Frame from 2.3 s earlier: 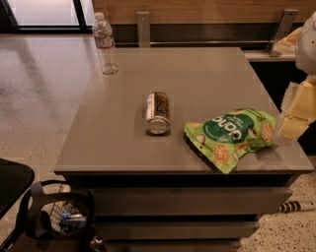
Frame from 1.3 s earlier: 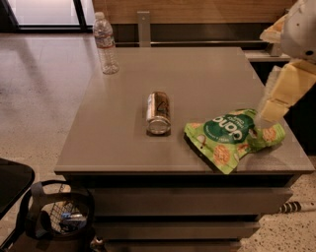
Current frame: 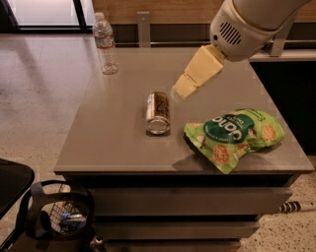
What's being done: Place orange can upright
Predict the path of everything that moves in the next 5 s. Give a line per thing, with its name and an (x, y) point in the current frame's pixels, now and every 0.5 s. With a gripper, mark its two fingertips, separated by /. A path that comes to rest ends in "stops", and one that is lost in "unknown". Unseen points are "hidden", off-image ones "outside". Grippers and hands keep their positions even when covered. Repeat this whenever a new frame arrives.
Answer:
robot gripper: (175, 99)/(236, 51) (170, 90)/(238, 61) (160, 85)/(231, 74) (148, 86)/(225, 79) (140, 88)/(217, 84) (133, 91)/(209, 90) (129, 96)/(202, 97) (125, 103)/(196, 105) (128, 110)/(196, 111) (143, 115)/(182, 114) (148, 117)/(177, 115)

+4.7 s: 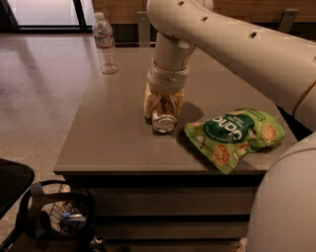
orange can: (164, 111) (163, 111) (167, 107) (176, 99) (189, 87) (195, 69) (189, 37) (177, 28) (175, 28) (171, 26) (166, 30)
robot gripper: (148, 117)/(178, 115) (148, 117)/(177, 115) (151, 112)/(180, 111) (159, 103)/(186, 101) (171, 89)/(192, 84) (178, 69)/(193, 62) (172, 36)/(183, 31) (160, 30)/(170, 25) (159, 30)/(169, 25) (156, 30)/(166, 23) (153, 36)/(161, 26)

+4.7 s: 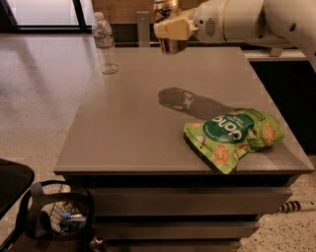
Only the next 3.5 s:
orange can: (169, 26) (165, 32) (162, 47) (160, 66) (158, 77) (157, 80) stops
robot gripper: (155, 31)/(164, 23) (152, 39)/(159, 27) (150, 54)/(156, 41) (148, 73)/(154, 59) (147, 84)/(151, 68) (146, 86)/(151, 72) stops

